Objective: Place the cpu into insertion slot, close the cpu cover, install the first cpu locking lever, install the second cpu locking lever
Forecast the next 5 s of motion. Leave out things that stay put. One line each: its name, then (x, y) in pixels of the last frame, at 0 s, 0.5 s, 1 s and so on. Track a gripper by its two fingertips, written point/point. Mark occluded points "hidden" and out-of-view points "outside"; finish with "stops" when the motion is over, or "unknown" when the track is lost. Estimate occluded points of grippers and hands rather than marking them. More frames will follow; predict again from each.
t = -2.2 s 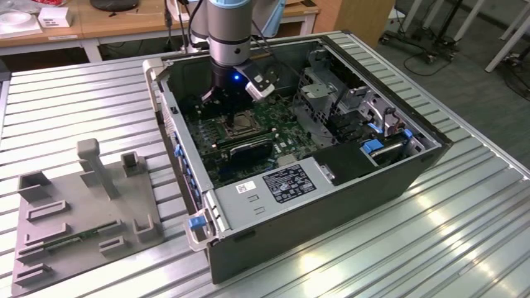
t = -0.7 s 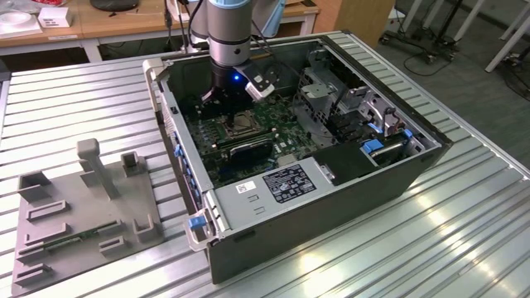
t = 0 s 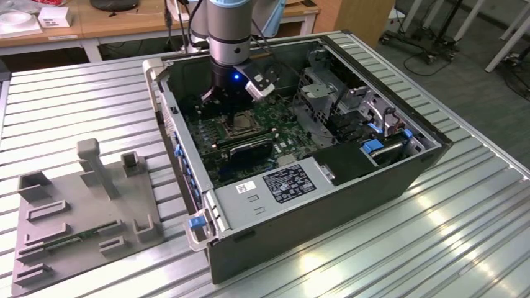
gripper: (231, 125)/(231, 125) (231, 124)/(231, 124) (231, 123)/(231, 123) (231, 122)/(231, 122) (231, 122)/(231, 122) (233, 121)/(233, 121) (236, 120)/(236, 120) (239, 120)/(238, 120) stops

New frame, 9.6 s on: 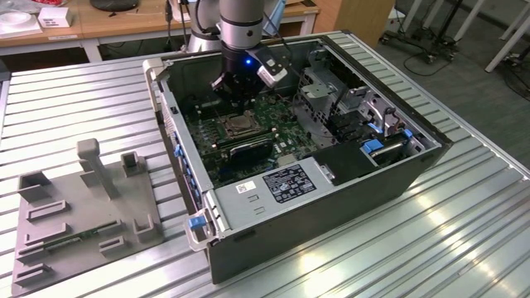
gripper: (241, 113)/(240, 113) (239, 114)/(239, 114) (236, 114)/(236, 114) (233, 115)/(233, 115) (230, 116)/(230, 116) (225, 117)/(225, 117) (222, 118)/(222, 118) stops

